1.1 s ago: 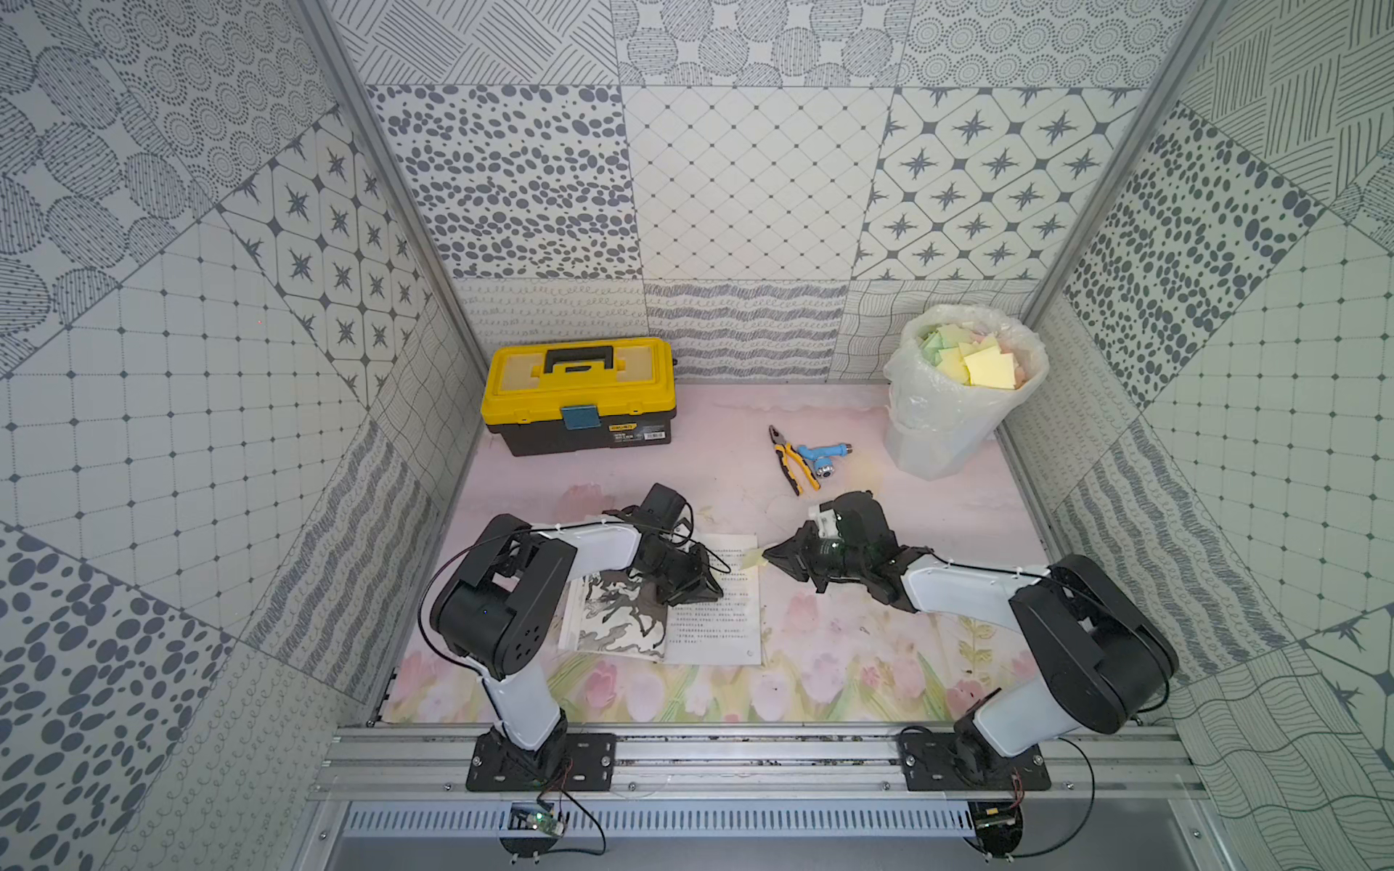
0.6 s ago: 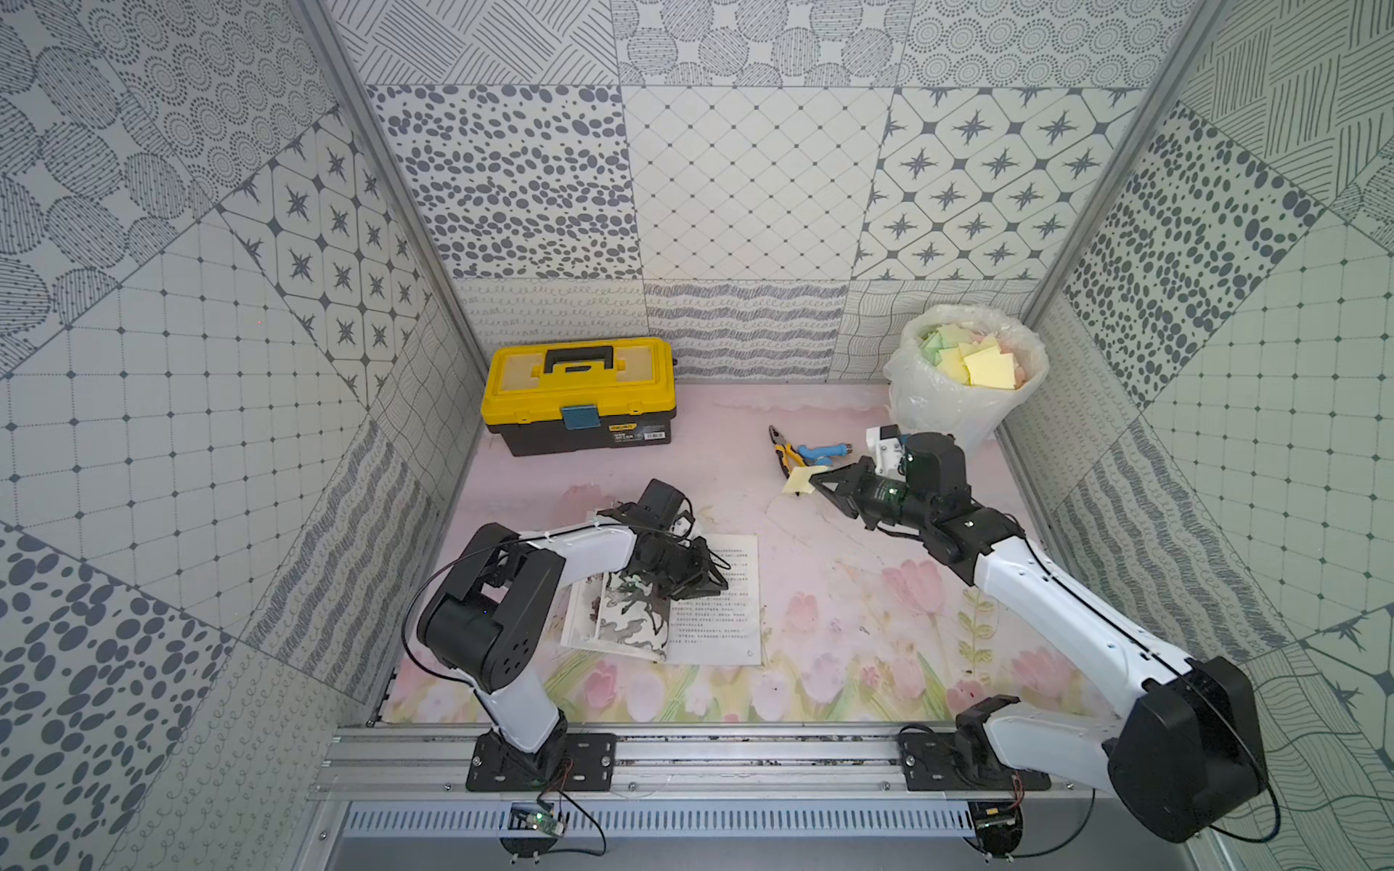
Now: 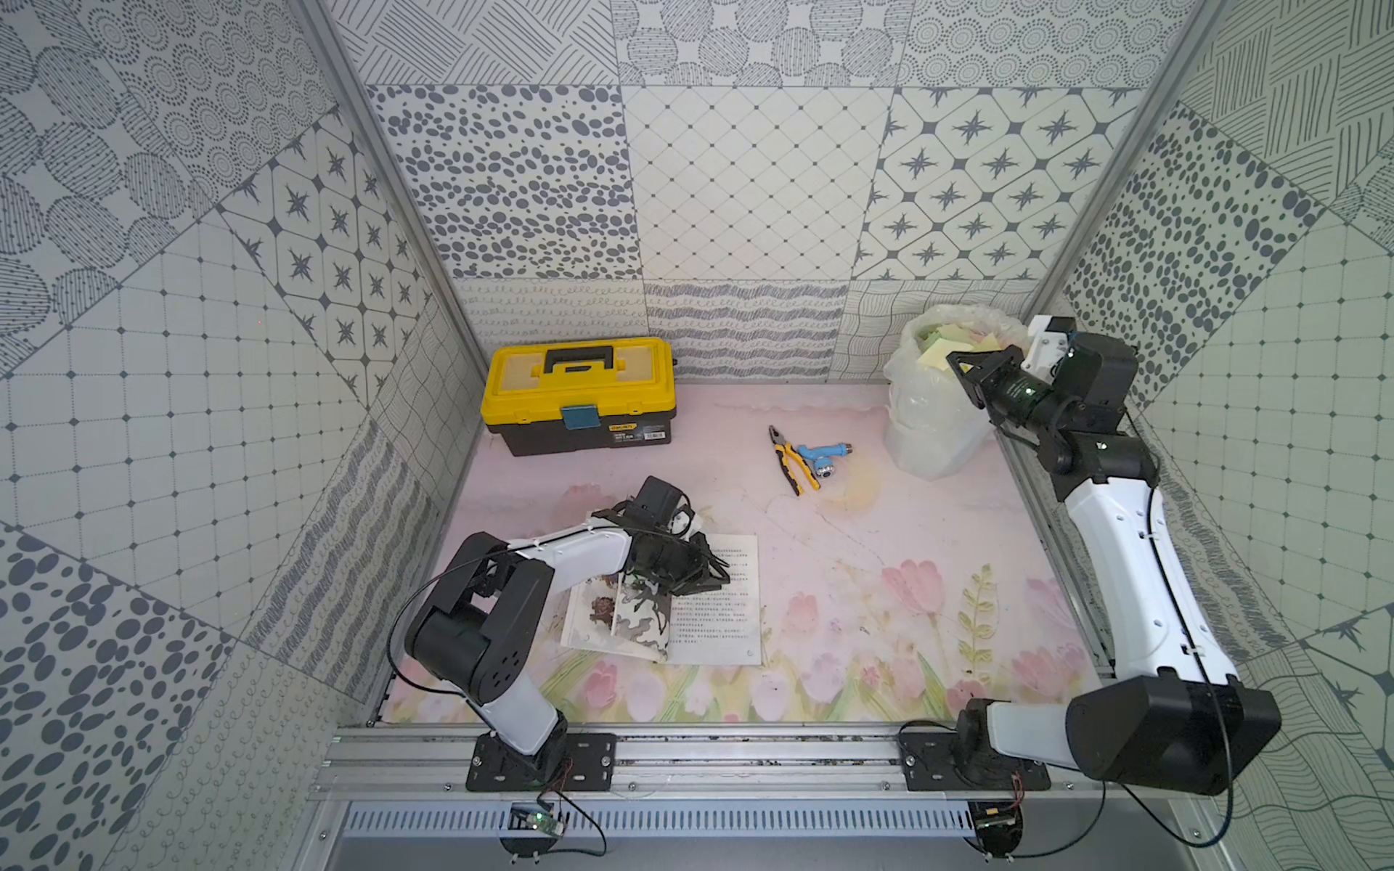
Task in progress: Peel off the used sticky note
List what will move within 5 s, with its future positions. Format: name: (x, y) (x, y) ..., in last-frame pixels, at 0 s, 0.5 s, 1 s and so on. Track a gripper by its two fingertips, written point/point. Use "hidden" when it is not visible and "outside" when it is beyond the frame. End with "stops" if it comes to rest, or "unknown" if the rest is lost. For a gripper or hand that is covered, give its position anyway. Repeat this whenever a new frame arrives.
yellow sticky note: (941, 353) (978, 353) (975, 360) (980, 362) stops
left gripper: (730, 581)/(725, 575) (730, 581)/(725, 574) (723, 581)/(718, 574) (705, 584)/(701, 578) (688, 588)/(683, 581) (677, 590)/(673, 584) stops
right gripper: (948, 359)/(950, 355) (986, 351)/(989, 346) (958, 380)/(963, 373) (892, 431)/(897, 422) (826, 483)/(832, 471) (751, 536)/(757, 524) (706, 571)/(717, 553) (695, 577)/(706, 562) (690, 579)/(704, 566) stops

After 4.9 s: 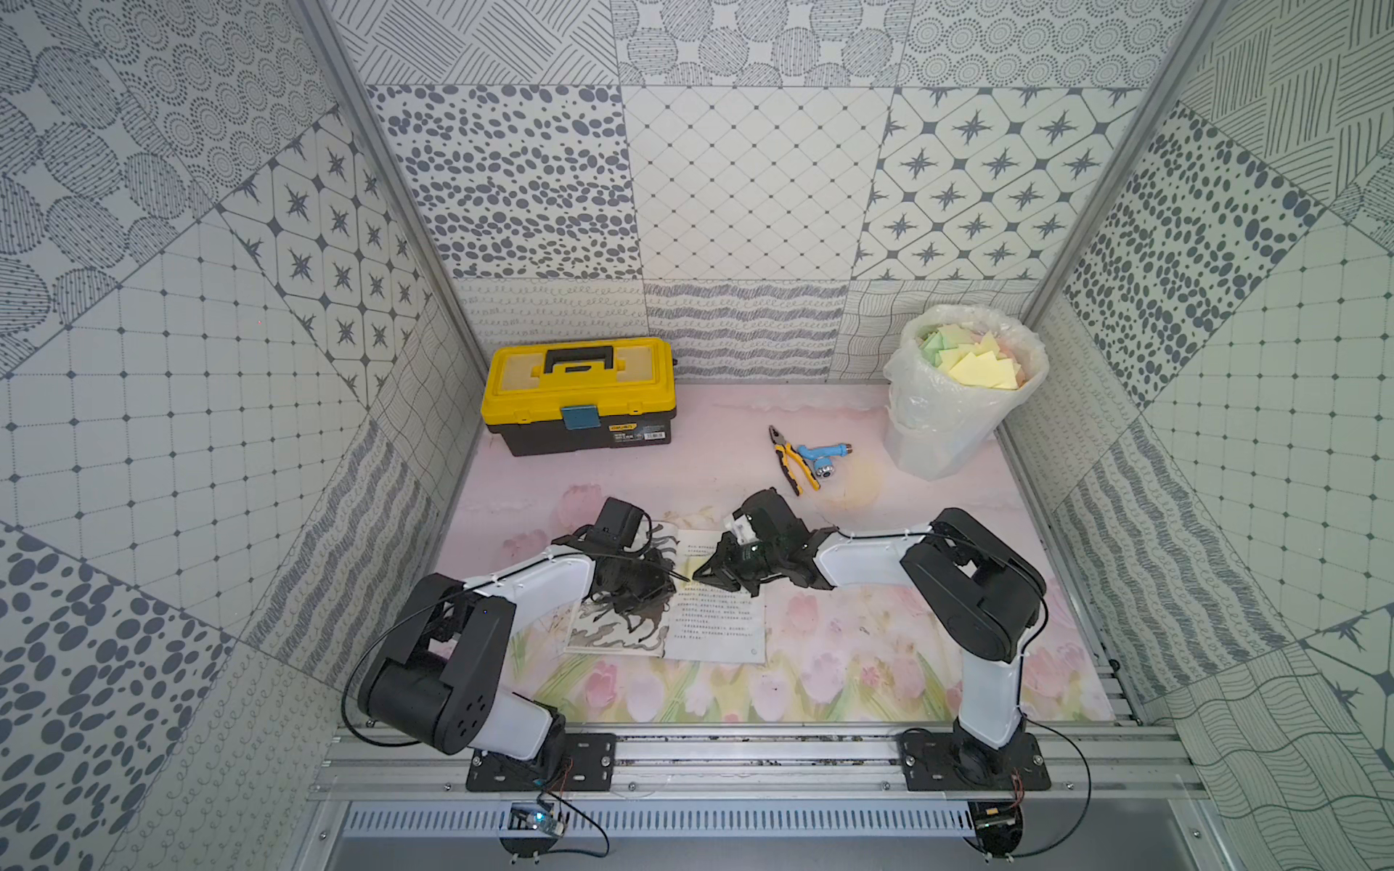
yellow sticky note: (695, 573) (693, 557) (757, 500) (822, 444) (895, 383) (961, 355) (967, 360) (972, 363) stops
left gripper: (675, 590)/(671, 584) (675, 590)/(671, 584) (681, 577)/(677, 569) (687, 563)/(683, 555) (692, 554)/(688, 547) (695, 553)/(690, 547) (695, 547)/(689, 540) (687, 535)/(680, 527) (665, 529)/(663, 515) (642, 535)/(642, 514) (624, 545)/(619, 517)
right gripper: (693, 577)/(697, 573) (695, 562)/(697, 557) (758, 508)/(760, 503) (820, 455)/(823, 449) (895, 396)/(897, 390) (961, 359)/(963, 353) (984, 361)/(975, 340) (989, 392)/(979, 363) (929, 470)/(925, 435) (890, 514)/(890, 476) (890, 522)/(893, 485)

